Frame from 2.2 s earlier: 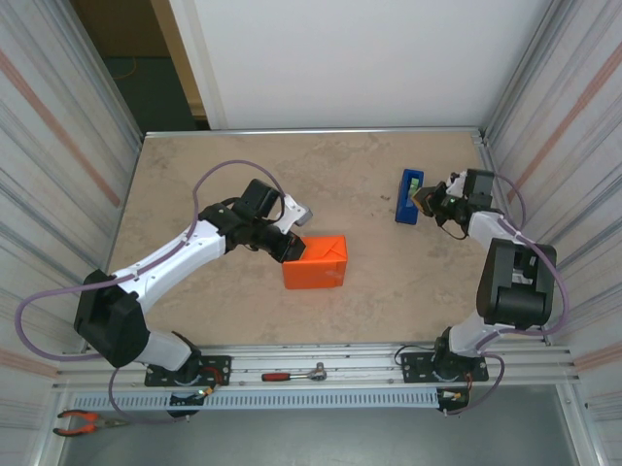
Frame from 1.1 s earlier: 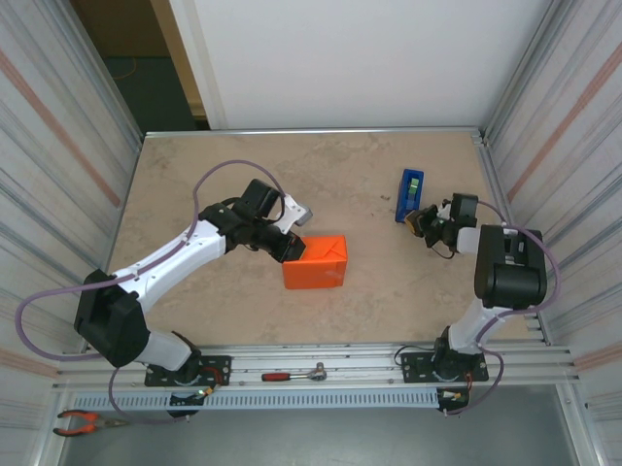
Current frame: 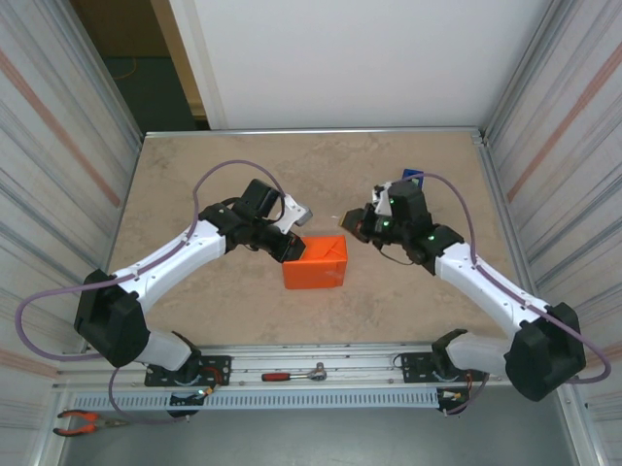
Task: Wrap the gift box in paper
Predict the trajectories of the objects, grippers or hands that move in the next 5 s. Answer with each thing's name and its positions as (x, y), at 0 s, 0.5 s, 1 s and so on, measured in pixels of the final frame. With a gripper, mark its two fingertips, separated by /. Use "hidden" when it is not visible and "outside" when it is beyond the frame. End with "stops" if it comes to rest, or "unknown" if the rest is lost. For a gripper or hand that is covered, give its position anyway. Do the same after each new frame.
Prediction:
small strip of translucent tape: (336, 218) (319, 246) stops
robot's left gripper: (304, 252)/(305, 253) (304, 252)/(305, 253) (304, 252)/(305, 253) (307, 252)/(307, 253) (306, 252)/(306, 253) (323, 234)/(323, 234) (324, 240)/(324, 240) (319, 245)/(320, 245) (322, 229)/(322, 229) (321, 239)/(321, 239) (315, 239)/(315, 239)
robot's right gripper: (341, 221)/(341, 221) (323, 243)/(323, 243) (320, 246)/(320, 246) (321, 252)/(321, 252) stops

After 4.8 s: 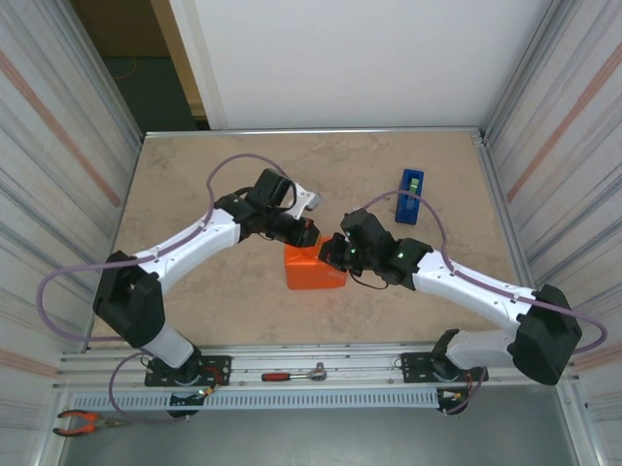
robot's left gripper: (319, 240)/(319, 240) (312, 250)/(312, 250) (310, 257)/(311, 257) stops
robot's right gripper: (322, 254)/(322, 254) (321, 254)/(322, 254) (321, 254)/(321, 254) (318, 253)/(321, 255) (316, 254)/(322, 256) (316, 255)/(323, 257) (315, 255)/(324, 257) (333, 254)/(334, 255) (320, 245)/(320, 246) (318, 251)/(318, 251) (317, 258)/(317, 258)

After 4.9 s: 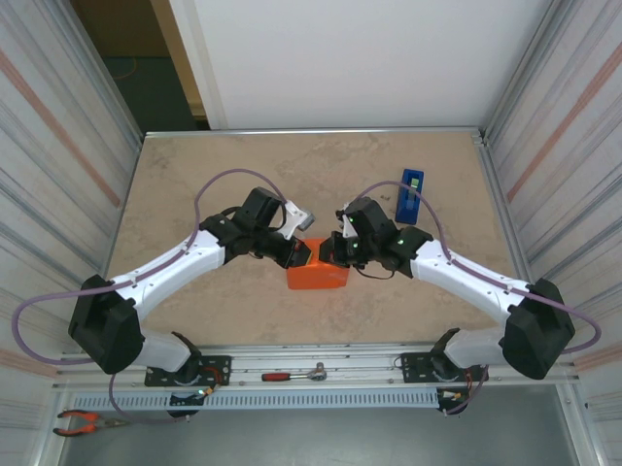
robot's left gripper: (311, 258)/(311, 258) (311, 258)/(311, 258) (311, 257)/(311, 258) (311, 256)/(311, 256) (311, 256)/(311, 256) (311, 256)/(311, 256) (311, 256)/(311, 256) (305, 250)/(313, 255) (269, 230)/(292, 237) (249, 269)/(275, 271) (249, 275)/(274, 275)
robot's right gripper: (318, 256)/(319, 256) (316, 267)/(316, 267) (323, 277)/(323, 277) (323, 270)/(324, 270) (325, 275)/(325, 275) (323, 274)/(323, 274) (320, 267)/(320, 267) (329, 258)/(329, 258) (335, 256)/(359, 263) (345, 260)/(367, 264) (315, 227)/(316, 227)

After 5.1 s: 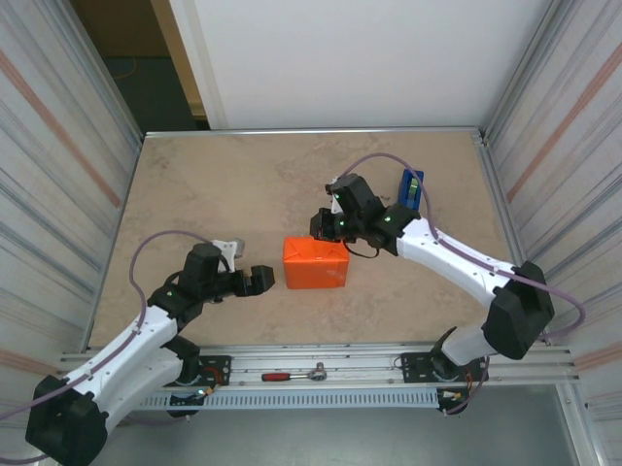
orange wrapped gift box: (316, 261) (316, 261) (316, 261) (316, 261) (316, 261) (316, 261) (316, 261) (315, 249) (306, 216) stops
small strip of translucent tape: (316, 249) (316, 249) (316, 249) (316, 249) (316, 249) (316, 249) (316, 249) (313, 228) hidden hidden hidden
robot's left gripper: (249, 275)/(274, 274) (251, 274)/(276, 274) (251, 275)/(276, 275) (253, 277)/(278, 276) (254, 277)/(279, 277) (265, 280)/(289, 284) (270, 281)/(295, 285) (272, 265)/(298, 266) (248, 211)/(276, 208) (203, 197)/(239, 205) (194, 220)/(228, 226)
robot's right gripper: (312, 227)/(313, 227) (315, 231)/(316, 231) (316, 230)/(317, 230) (312, 232)/(312, 232) (316, 231)/(316, 231) (334, 245)/(360, 248) (336, 287)/(368, 283) (334, 252)/(366, 255) (359, 221)/(389, 232) (403, 208)/(436, 219) (418, 226)/(452, 233)

